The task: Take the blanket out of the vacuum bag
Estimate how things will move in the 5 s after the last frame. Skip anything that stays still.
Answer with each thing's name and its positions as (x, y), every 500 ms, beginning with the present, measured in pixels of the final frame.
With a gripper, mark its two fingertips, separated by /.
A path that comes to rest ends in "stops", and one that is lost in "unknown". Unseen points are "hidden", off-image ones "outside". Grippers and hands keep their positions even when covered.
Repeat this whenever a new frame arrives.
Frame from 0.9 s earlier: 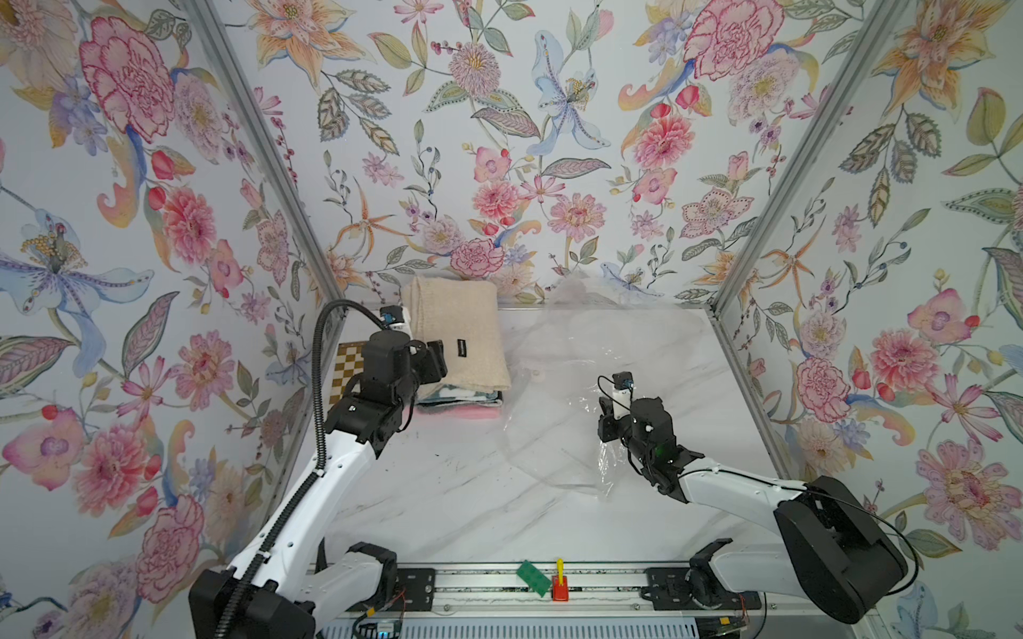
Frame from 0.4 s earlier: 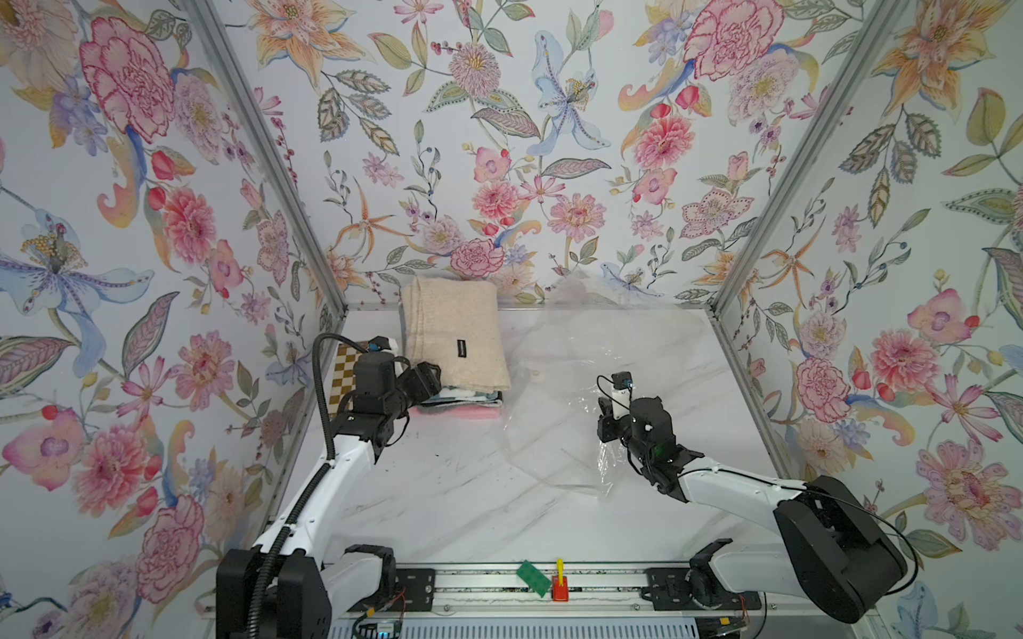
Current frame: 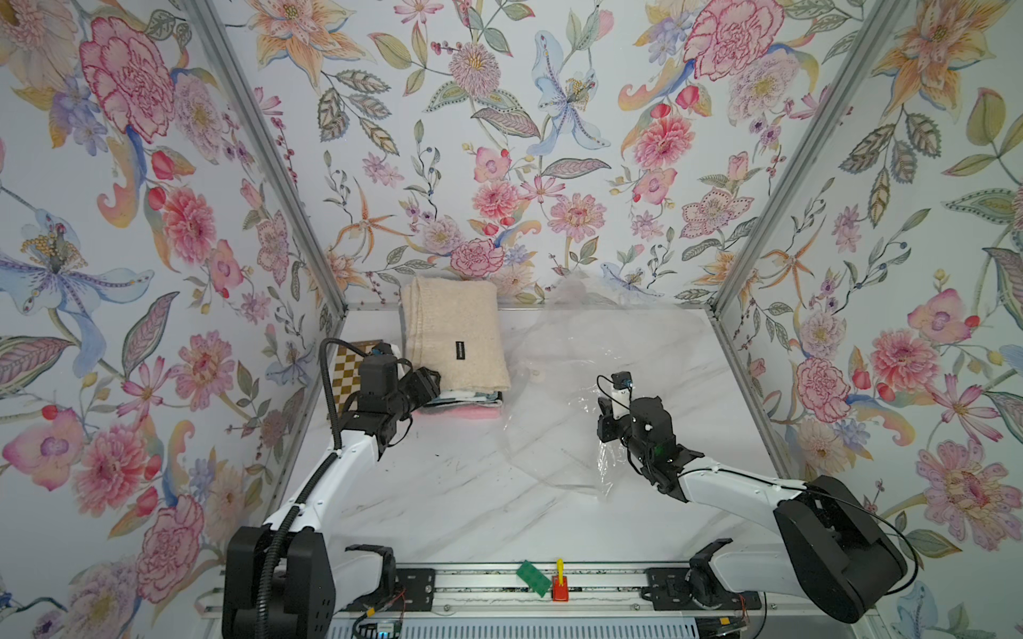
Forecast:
folded beige blanket bundle: (456, 347) (452, 344) (451, 345) (452, 347) (452, 347) (452, 347) (452, 346) (449, 336) (446, 327) stops
clear plastic vacuum bag: (575, 377) (575, 377) (575, 377) (575, 377) (575, 377) (577, 363) (579, 364) (597, 374) (621, 384) stops
left gripper: (436, 372)/(435, 393) (419, 356)/(425, 380) (436, 338)/(441, 363) (462, 322)/(463, 347) (459, 325)/(462, 352) (457, 376)/(458, 403) (462, 387)/(463, 408) (463, 378)/(464, 398) (456, 375)/(458, 400) (439, 400)/(445, 430) (419, 401)/(427, 428)
right gripper: (603, 401)/(603, 435) (601, 401)/(601, 435) (600, 401)/(600, 435) (598, 401)/(598, 435) (598, 401)/(598, 435) (585, 379)/(588, 403) (581, 371)/(586, 395) (599, 374)/(602, 401) (616, 390)/(622, 418) (602, 410)/(619, 435) (644, 381)/(651, 408)

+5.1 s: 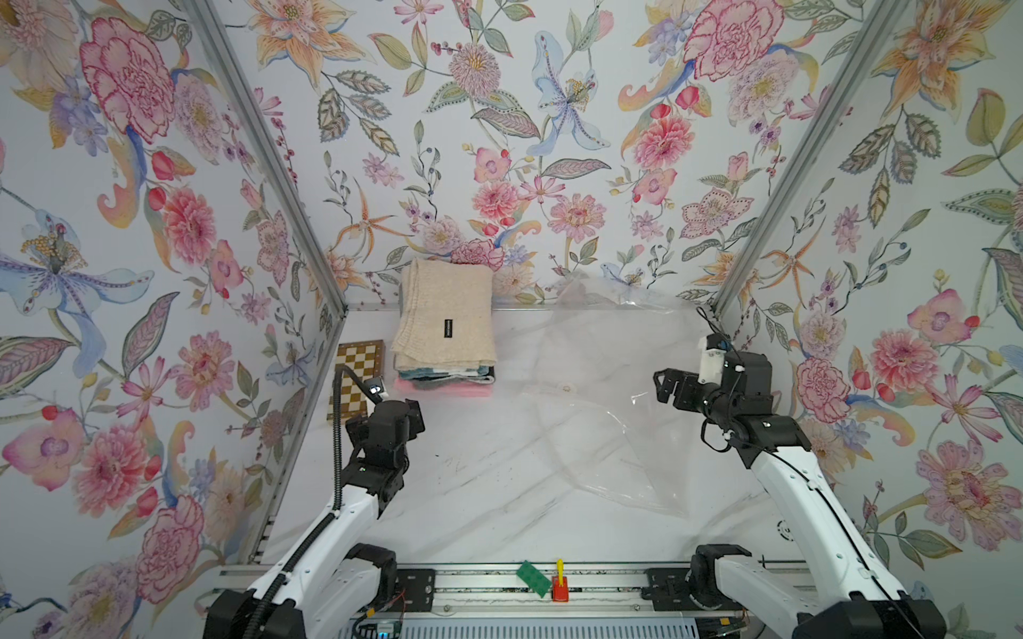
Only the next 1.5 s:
left gripper: (414, 401)/(422, 428) (409, 398)/(363, 412) (408, 391)/(360, 403) (407, 389)/(359, 402)
right gripper: (655, 374)/(660, 401) (670, 411)/(663, 433) (654, 393)/(649, 422) (661, 391)/(653, 421)

